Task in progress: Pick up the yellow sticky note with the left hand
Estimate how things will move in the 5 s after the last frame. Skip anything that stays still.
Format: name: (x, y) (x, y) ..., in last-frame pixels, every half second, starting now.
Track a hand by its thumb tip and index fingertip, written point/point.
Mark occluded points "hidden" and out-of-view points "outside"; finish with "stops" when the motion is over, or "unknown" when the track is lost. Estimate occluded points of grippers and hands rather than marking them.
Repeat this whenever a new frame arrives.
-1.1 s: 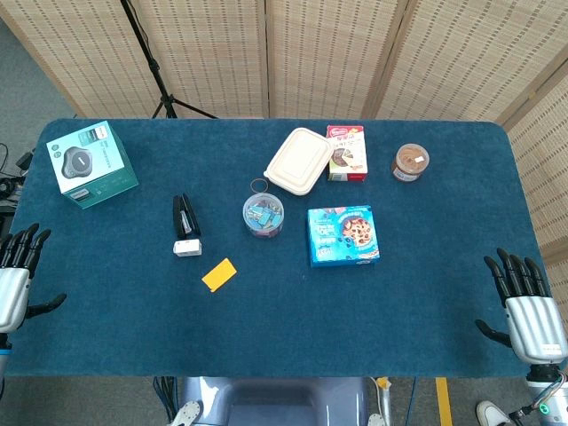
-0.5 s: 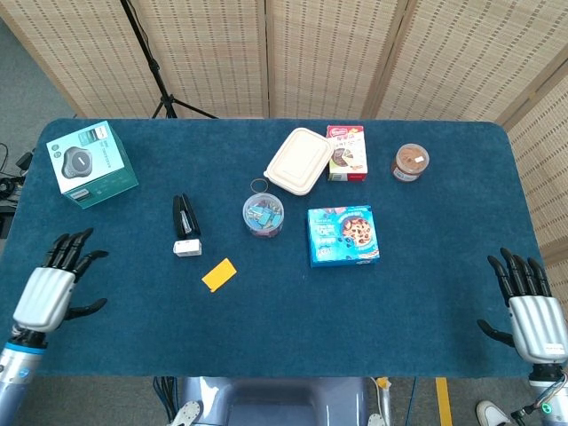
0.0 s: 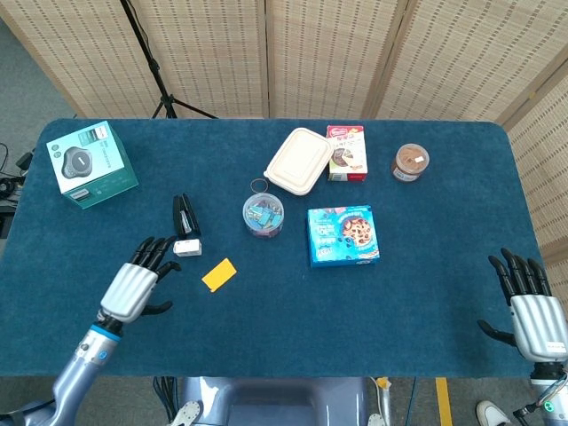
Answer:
left robot hand: (171, 304)/(179, 268) (200, 301)/(211, 263) (209, 297)/(218, 260) (212, 293)/(223, 256) (214, 290)/(224, 255) (214, 288)/(224, 255) (215, 285)/(227, 252) (218, 283)/(227, 253) (215, 282)/(221, 263) (215, 281)/(219, 270) (216, 278)/(219, 273)

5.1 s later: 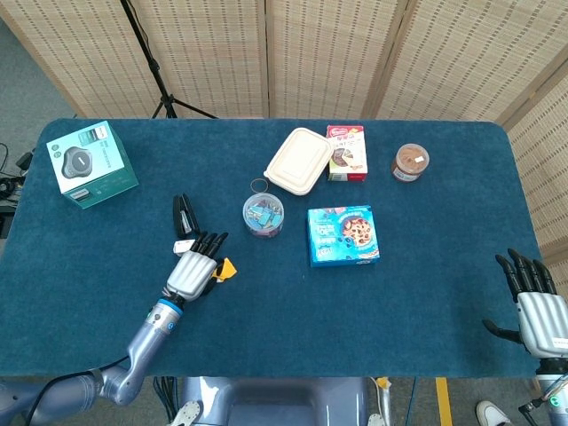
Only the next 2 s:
yellow sticky note: (224, 270) (223, 269) (222, 266) (214, 262) (201, 256)
left robot hand: (216, 278)/(218, 273) (215, 276)/(217, 272) (214, 271)/(215, 267) (206, 264)/(208, 261) (192, 258)/(193, 255)

